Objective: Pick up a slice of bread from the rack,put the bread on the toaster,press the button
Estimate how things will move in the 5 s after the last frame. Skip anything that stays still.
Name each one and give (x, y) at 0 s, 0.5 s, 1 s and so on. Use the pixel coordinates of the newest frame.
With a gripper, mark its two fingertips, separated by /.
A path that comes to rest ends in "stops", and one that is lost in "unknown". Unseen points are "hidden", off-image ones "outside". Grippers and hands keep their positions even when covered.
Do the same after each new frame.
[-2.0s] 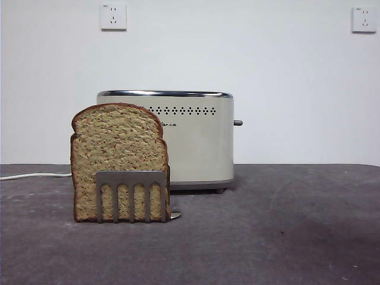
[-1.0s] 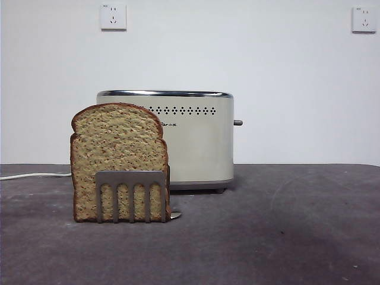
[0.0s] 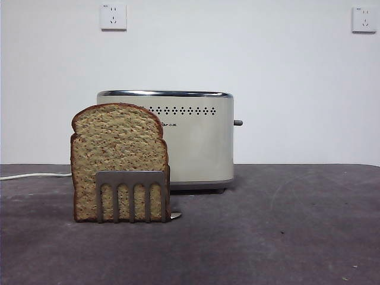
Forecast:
slice of bread: (120, 163) (120, 163) (120, 163) (120, 163) (120, 163) (119, 163) (126, 130) (146, 39) (151, 30) (149, 52) (162, 56)
left gripper: outside outside outside outside (119, 110)/(119, 101) (121, 124)/(122, 115) (121, 122)/(122, 118) outside (148, 22)/(149, 21) (150, 23)/(150, 22) (160, 28)/(161, 27)

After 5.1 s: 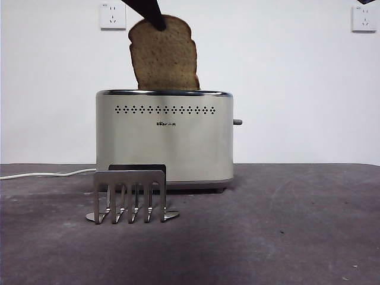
slice of bread: (165, 58) (168, 80) (169, 100) (169, 100) (169, 100) (169, 100) (169, 103) (169, 118) (169, 123) (169, 123) (167, 100)
gray toaster lever: (238, 123) (238, 123) (238, 123) (238, 123) (238, 123) (238, 123) (238, 126) (238, 139) (238, 147) (238, 147) (238, 123)
left gripper: (163, 30)/(163, 28) (169, 54)/(170, 53) (167, 77)/(168, 76) outside outside outside outside outside outside outside outside
right gripper: (363, 3)/(360, 1) (363, 3)/(361, 1) (339, 6)/(336, 3) (279, 33)/(277, 31) (252, 67)/(251, 65) (242, 105)/(242, 103) (238, 121)/(238, 120) (235, 134)/(235, 132) (234, 142)/(234, 141) (234, 140)/(234, 138) (261, 42)/(260, 40)

